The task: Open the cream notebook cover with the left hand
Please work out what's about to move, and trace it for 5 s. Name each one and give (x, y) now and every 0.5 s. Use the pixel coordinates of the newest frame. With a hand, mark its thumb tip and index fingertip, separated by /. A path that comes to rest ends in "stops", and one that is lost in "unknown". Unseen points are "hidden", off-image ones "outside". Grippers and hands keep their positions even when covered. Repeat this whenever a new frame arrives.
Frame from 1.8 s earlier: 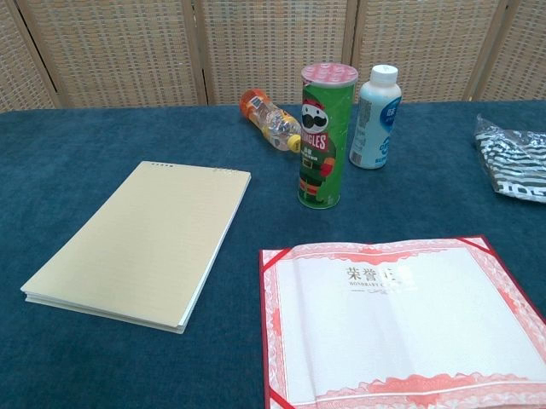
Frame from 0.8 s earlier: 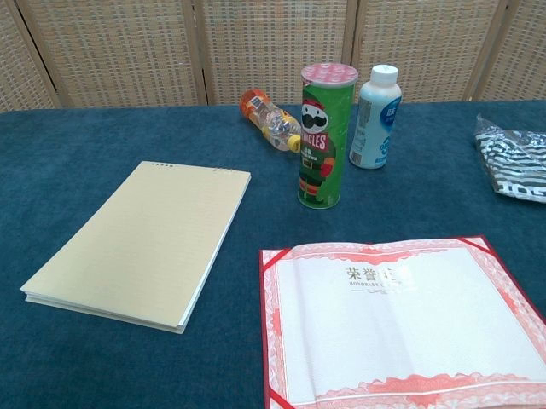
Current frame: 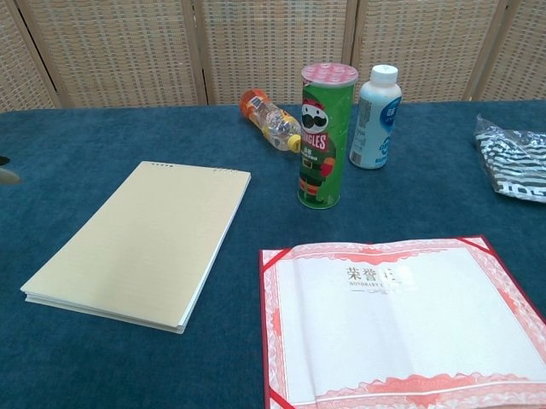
cream spiral notebook: (145, 242) (145, 242) (145, 242) (145, 242) (145, 242) (145, 242) (146, 241) (150, 236) (156, 228) (161, 220) (165, 213)
left robot hand: (0, 283)/(20, 180) (26, 300)/(85, 199) (53, 308)/(111, 219) (77, 314)/(133, 237) (86, 318)/(140, 243) (96, 317)/(148, 245) (106, 314)/(156, 245) (114, 305)/(161, 241) (121, 292)/(165, 234) (125, 278)/(167, 226) (129, 262)/(169, 219)

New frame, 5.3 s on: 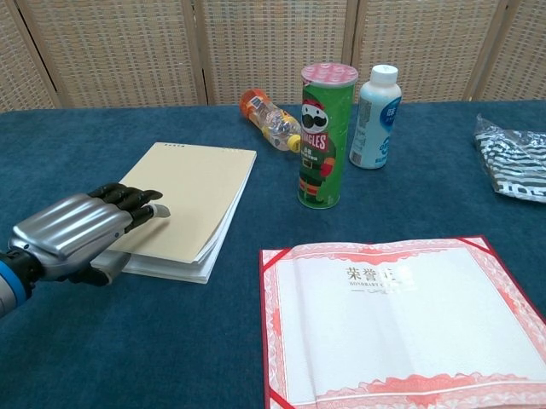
cream spiral notebook: (167, 210) (169, 205) (169, 204) (169, 204) (168, 204) (166, 204) (161, 207) (148, 216) (128, 235) (105, 255) (84, 273)
left robot hand: (131, 253)/(169, 215) (128, 237)/(164, 201) (130, 226)/(165, 190) (130, 220)/(163, 182) (128, 200)/(157, 166) (121, 182)/(137, 168) (115, 178)/(132, 165) (100, 193)/(119, 176) (79, 210)/(102, 188) (50, 235)/(81, 209) (24, 252)/(60, 223)

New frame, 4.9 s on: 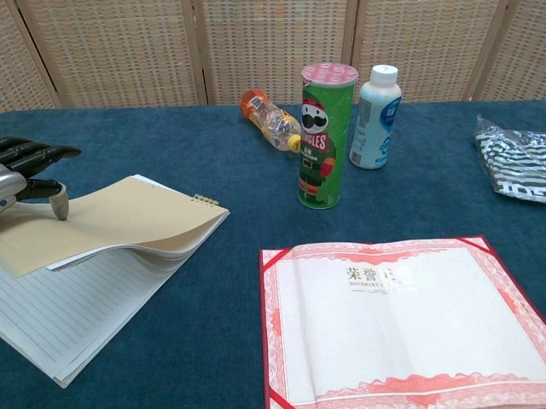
cream spiral notebook: (88, 270) (68, 286) (58, 297) (48, 314) (38, 326) (45, 308) (64, 272) (78, 260) (94, 251) (107, 244) (117, 240)
left robot hand: (27, 248)/(62, 219) (10, 268)/(50, 237) (0, 286)/(41, 254) (0, 311)/(2, 277) outside (1, 237)/(8, 207) (9, 147)/(47, 130) (51, 130)/(87, 115) (87, 105)/(118, 94) (114, 95)/(136, 82) (125, 94)/(140, 82)

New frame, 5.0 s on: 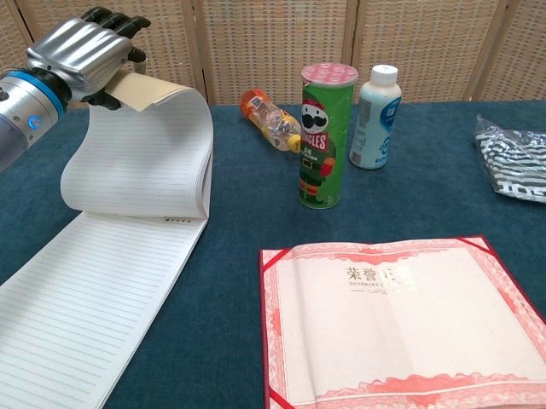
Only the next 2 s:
cream spiral notebook: (117, 240) (119, 241) (126, 255) stops
clear orange drink bottle with yellow cap: (271, 121) (271, 121) (278, 119) (283, 118) (284, 118)
left robot hand: (125, 94)/(140, 82) (119, 102)/(132, 84) (109, 113)/(134, 64) (95, 133)/(119, 61) (70, 142)/(89, 59)

